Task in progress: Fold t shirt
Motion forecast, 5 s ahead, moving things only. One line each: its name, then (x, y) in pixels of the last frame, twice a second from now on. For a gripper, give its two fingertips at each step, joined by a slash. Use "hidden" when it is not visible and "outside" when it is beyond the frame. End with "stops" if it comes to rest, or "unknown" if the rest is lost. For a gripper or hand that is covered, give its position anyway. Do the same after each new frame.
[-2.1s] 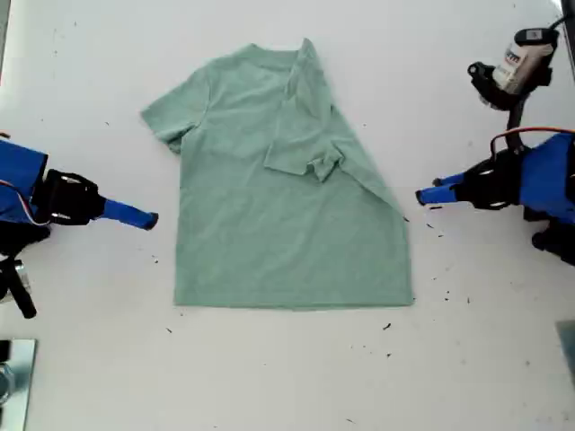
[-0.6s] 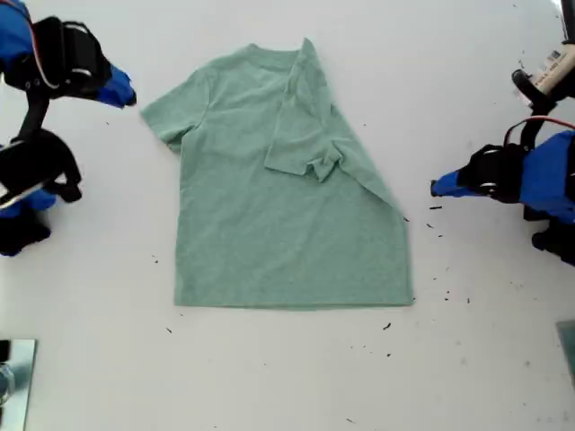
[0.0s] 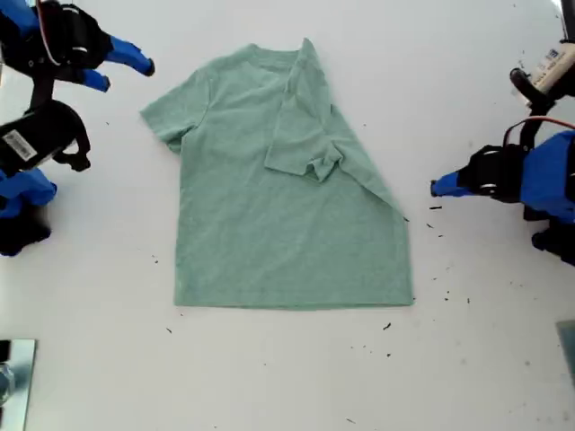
green t-shirt: (279, 192) (279, 192) (279, 192) (279, 191) (284, 194) (288, 198) stops
robot's left gripper: (133, 84)/(106, 91) (157, 114)/(134, 119) (171, 127)/(167, 127) (207, 75)/(207, 75) (244, 81)/(244, 81) (305, 133)/(304, 132) (265, 72)/(256, 72) (171, 175)/(170, 175) (163, 186)/(163, 186) stops
robot's right gripper: (440, 191)/(438, 190) (440, 191)/(438, 190) (440, 191)/(438, 190) (440, 191)/(438, 190) (440, 191)/(438, 190) (440, 191)/(438, 190) (440, 191)/(438, 191) (440, 191)/(438, 190) (454, 187)/(451, 187) (420, 202)/(394, 209) (427, 219)/(397, 229)

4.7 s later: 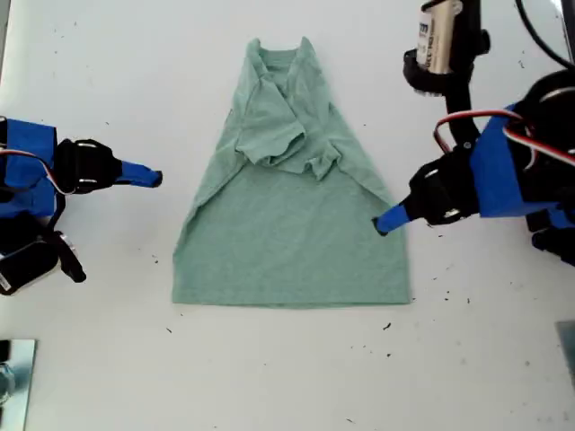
green t-shirt: (288, 199) (288, 199) (294, 200) (306, 201) (303, 200) (291, 199) stops
robot's left gripper: (163, 186)/(163, 186) (163, 186)/(163, 186) (163, 186)/(163, 186) (163, 187)/(163, 187) (163, 186)/(163, 186) (163, 186)/(163, 186) (163, 186)/(163, 186) (163, 186)/(163, 186) (151, 200)/(151, 200) (182, 242)/(178, 241) (195, 251)/(158, 241)
robot's right gripper: (419, 205)/(390, 215) (423, 242)/(396, 251) (414, 266)/(408, 267) (433, 248)/(432, 249) (390, 243)/(389, 244) (332, 268)/(319, 274) (387, 230)/(356, 242) (448, 204)/(439, 206) (448, 198)/(443, 199) stops

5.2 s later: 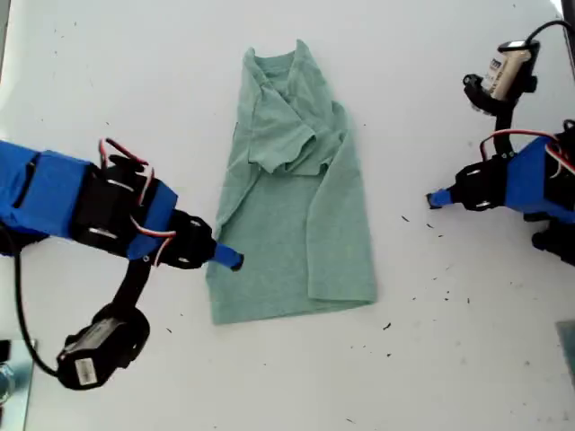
green t-shirt: (290, 199) (283, 198) (271, 196) (282, 189) (301, 198) stops
robot's left gripper: (203, 257)/(167, 247) (217, 266)/(212, 265) (209, 243)/(208, 243) (274, 253)/(273, 253) (323, 269)/(301, 261) (329, 266)/(306, 254) (199, 199)/(194, 199) (153, 211)/(153, 211) (231, 272)/(207, 263) (262, 295)/(238, 283) (289, 291)/(267, 282)
robot's right gripper: (445, 196)/(440, 197) (445, 196)/(440, 197) (446, 196)/(442, 197) (447, 196)/(443, 197) (447, 196)/(443, 197) (447, 196)/(442, 197) (447, 196)/(442, 197) (451, 197)/(448, 198) (381, 218)/(353, 233) (380, 261)/(350, 279) (368, 272)/(343, 286)

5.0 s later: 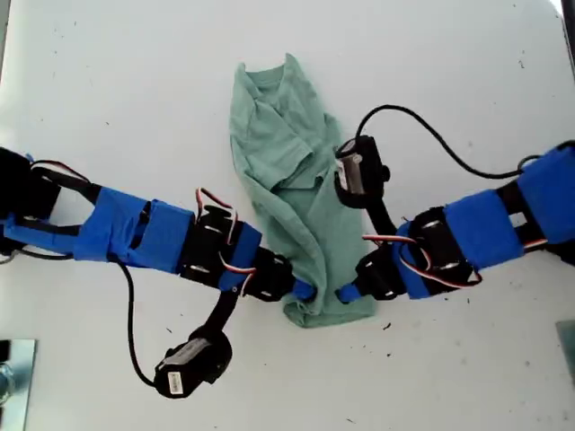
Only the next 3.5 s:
green t-shirt: (302, 198) (299, 199) (284, 236) (266, 184) (248, 172) (246, 166) stops
robot's left gripper: (289, 291)/(267, 282) (291, 303)/(290, 303) (279, 360)/(278, 359) (265, 202)/(264, 202) (179, 126)/(160, 134) (166, 156)/(152, 160) (165, 208)/(161, 209) (159, 206)/(155, 207)
robot's right gripper: (368, 272)/(343, 286) (361, 277)/(359, 278) (342, 275)/(340, 277) (281, 139)/(278, 140) (339, 60)/(307, 58) (431, 113)/(410, 112) (445, 172)/(438, 171) (443, 173)/(436, 176)

